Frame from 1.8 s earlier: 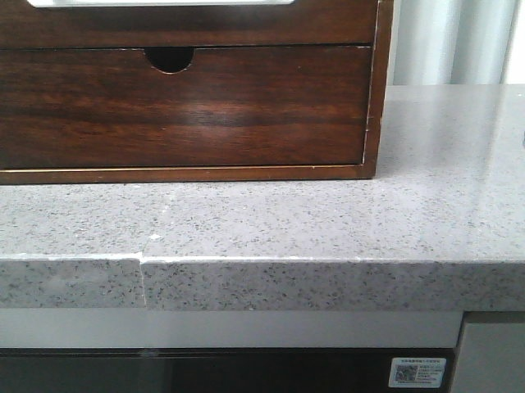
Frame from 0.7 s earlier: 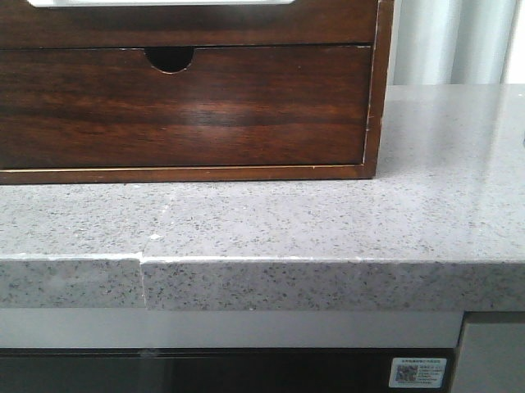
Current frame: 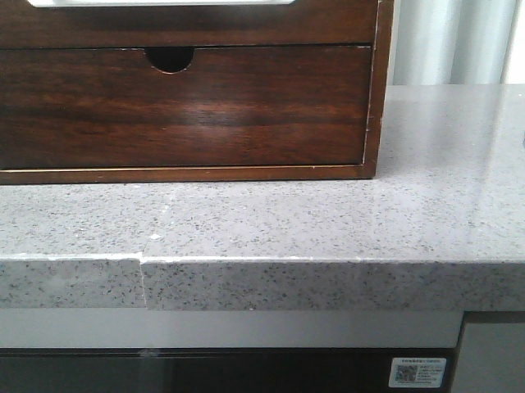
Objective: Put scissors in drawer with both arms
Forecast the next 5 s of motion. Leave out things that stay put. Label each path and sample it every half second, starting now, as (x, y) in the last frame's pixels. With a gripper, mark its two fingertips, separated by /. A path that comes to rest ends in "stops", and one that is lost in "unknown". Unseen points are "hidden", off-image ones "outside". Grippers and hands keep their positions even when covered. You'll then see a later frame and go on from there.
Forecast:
dark wooden drawer with white handle: (187, 22) (187, 22) (187, 22) (187, 22) (187, 22) (187, 22) (187, 22) (187, 22) (188, 21) (189, 20) (203, 28)
left gripper: outside outside outside outside outside outside outside (76, 29)/(70, 20) (82, 12)/(76, 4) (85, 4)/(80, 0) (31, 10)/(25, 0)

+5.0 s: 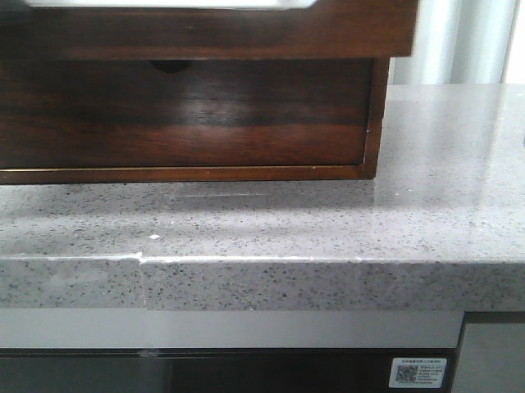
dark wooden drawer with white handle: (203, 28) (219, 30) (227, 36) (226, 43) stops

